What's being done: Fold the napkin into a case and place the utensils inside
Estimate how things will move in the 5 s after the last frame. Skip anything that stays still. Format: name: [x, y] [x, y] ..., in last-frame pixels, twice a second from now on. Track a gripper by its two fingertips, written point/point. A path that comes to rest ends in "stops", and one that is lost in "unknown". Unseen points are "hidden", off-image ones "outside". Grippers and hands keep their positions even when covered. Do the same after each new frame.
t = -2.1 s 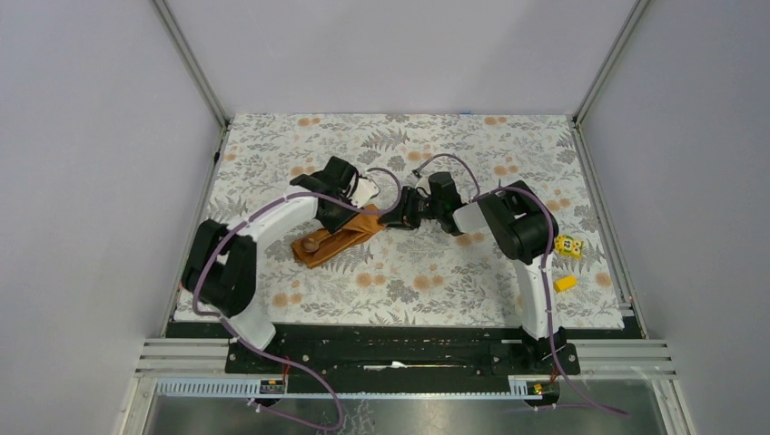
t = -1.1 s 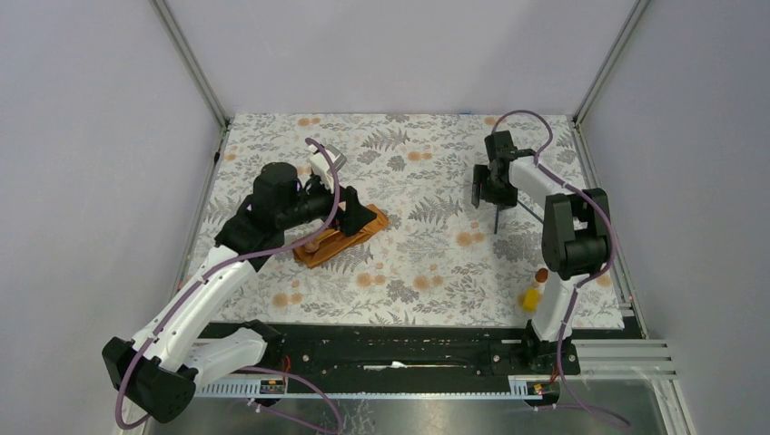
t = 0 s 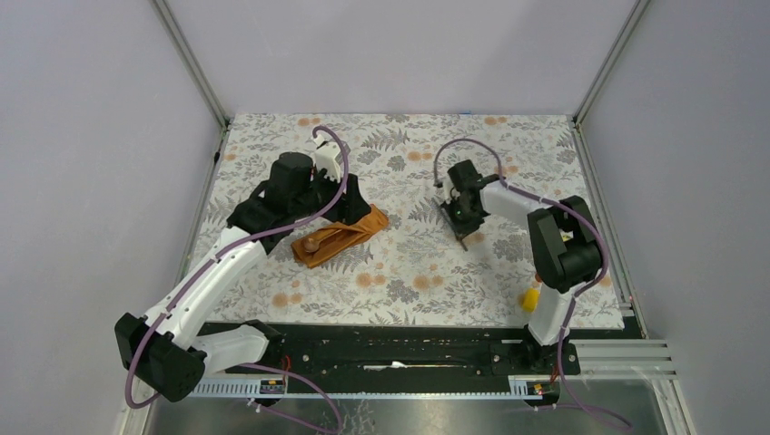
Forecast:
dark chopstick: [450, 224] [407, 271] [409, 270] [409, 270] [409, 270] [408, 269] [399, 266] hidden [331, 245] stops
robot's left gripper: [353, 201]/[371, 208] [381, 243]/[388, 264] [386, 255]/[389, 279] [405, 259]/[405, 274] [413, 264]/[413, 273] [417, 272]/[417, 272] [407, 267]/[407, 267] [356, 236]/[356, 236] [330, 243]/[330, 243] stops
robot's right gripper: [460, 237]/[460, 237] [423, 275]/[423, 274] [424, 270]/[441, 254] [475, 231]/[502, 239] [473, 227]/[499, 235] [473, 228]/[499, 236] [464, 226]/[486, 236] [397, 226]/[407, 234] [383, 224]/[390, 230] [383, 222]/[385, 224] [384, 224]/[384, 225]

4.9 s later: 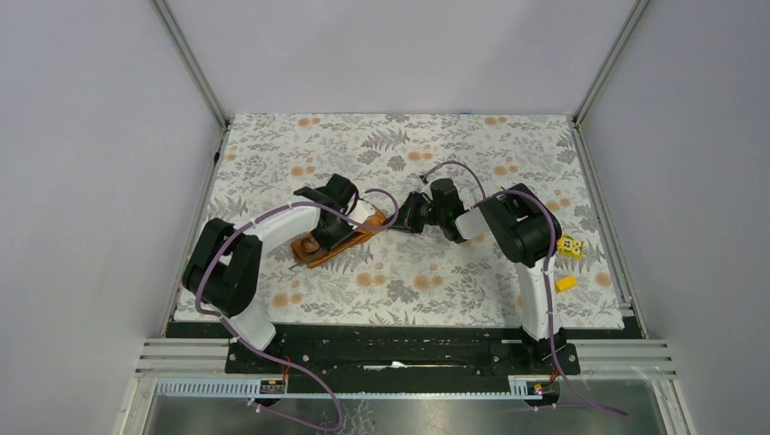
dark chopstick: [526, 208] [526, 208] [526, 208] [526, 208] [526, 208] [526, 208] [501, 216] [458, 232] [437, 243] [424, 253] [424, 254]
robot's left gripper: [327, 247]/[327, 247] [338, 237]/[338, 237] [345, 233]/[345, 233] [344, 229]/[348, 235] [349, 206]/[359, 215] [385, 230]/[391, 241] [390, 243]/[395, 254] [375, 225]/[384, 233] [327, 201]/[345, 204] [363, 209]/[379, 214] [433, 259]/[437, 270]
robot's right gripper: [384, 224]/[384, 225] [384, 225]/[384, 225] [383, 225]/[384, 225] [380, 222]/[385, 226] [428, 199]/[452, 205] [522, 203]/[550, 203] [527, 216]/[537, 214] [488, 227]/[488, 227] [433, 260]/[434, 252] [462, 220]/[494, 207] [491, 218]/[521, 230]

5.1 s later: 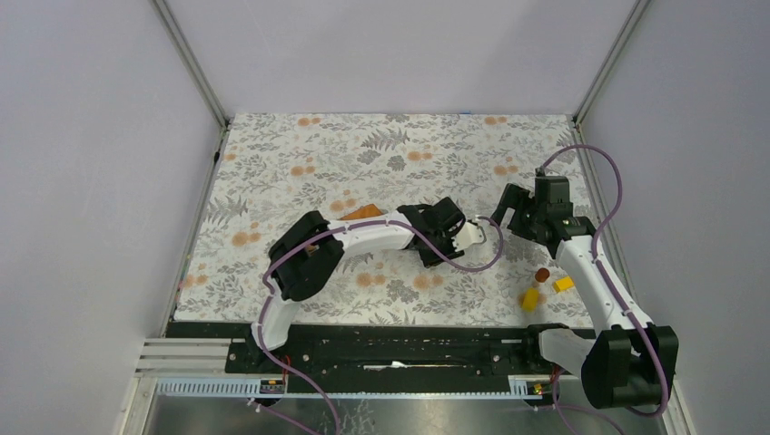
dark chopstick: [424, 254] [424, 250] [424, 248] [424, 245] [425, 249] [404, 256] hidden [320, 254] [317, 252] [324, 246] [332, 242]
robot's left gripper: [434, 254]/[437, 264] [432, 256]/[432, 259] [426, 244]/[430, 254] [428, 241]/[431, 250] [431, 248]/[431, 248] [413, 252]/[413, 252] [348, 238]/[348, 238] [320, 248]/[320, 248] [323, 249]/[323, 249] [327, 244]/[327, 244] [336, 237]/[336, 237]
robot's right gripper: [492, 219]/[522, 231] [494, 220]/[524, 232] [494, 221]/[524, 233] [494, 221]/[524, 233] [495, 221]/[525, 233] [486, 222]/[513, 236] [406, 223]/[424, 235] [385, 219]/[401, 231] [385, 226]/[392, 231] [379, 222]/[384, 226] [379, 224]/[381, 225]

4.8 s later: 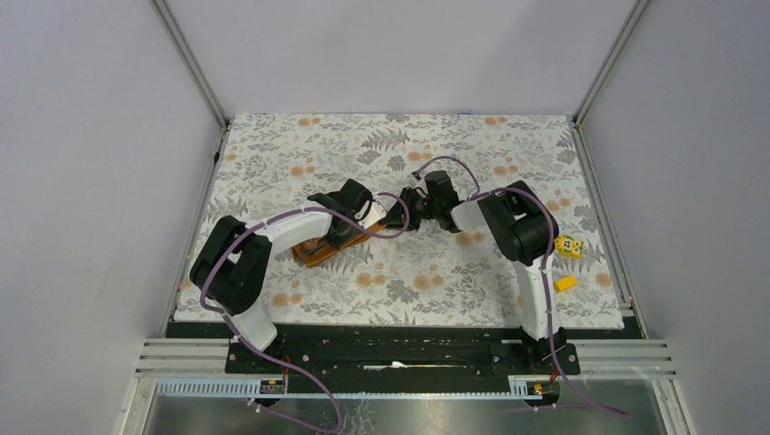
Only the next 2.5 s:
robot's left gripper: [333, 239]/[333, 239] [342, 235]/[342, 235] [347, 234]/[347, 234] [343, 228]/[347, 234] [327, 209]/[340, 220] [294, 124]/[335, 146]
robot's right gripper: [379, 223]/[382, 225] [379, 225]/[380, 226] [378, 226]/[379, 226] [373, 222]/[379, 227] [389, 224]/[411, 232] [497, 139]/[538, 138]

